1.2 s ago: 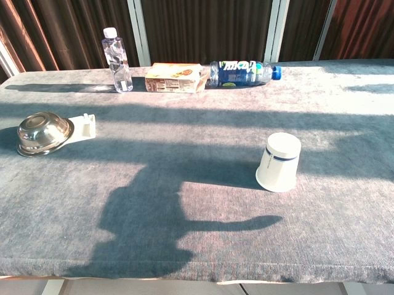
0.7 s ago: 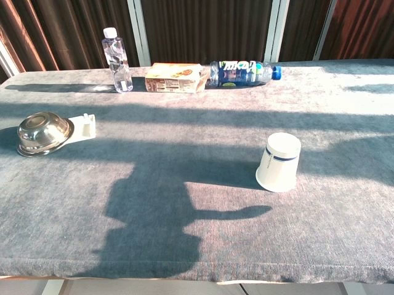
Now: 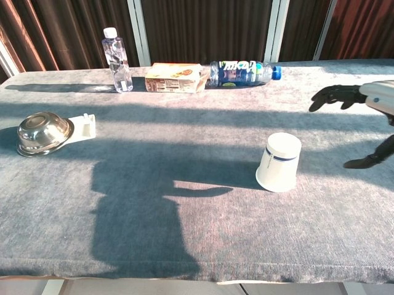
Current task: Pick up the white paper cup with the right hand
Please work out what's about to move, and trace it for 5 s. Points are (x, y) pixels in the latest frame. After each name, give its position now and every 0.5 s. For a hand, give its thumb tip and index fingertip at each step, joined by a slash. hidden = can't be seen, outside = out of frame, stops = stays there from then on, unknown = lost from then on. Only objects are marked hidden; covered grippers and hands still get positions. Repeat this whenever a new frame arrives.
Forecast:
white paper cup: (279, 162) (279, 162) (281, 162) (282, 156) (281, 148) (294, 155) (300, 158) (301, 157) (302, 157) (293, 156) (280, 168)
five-fingered robot hand: (345, 165)/(310, 110) (292, 168)/(268, 126) (288, 173)/(268, 136) (287, 166)/(275, 133) (290, 154)/(280, 123) (302, 162)/(288, 130) (314, 169)/(288, 122) (314, 173)/(283, 123) (304, 176)/(282, 143) (294, 173)/(278, 143) (293, 179)/(270, 144)

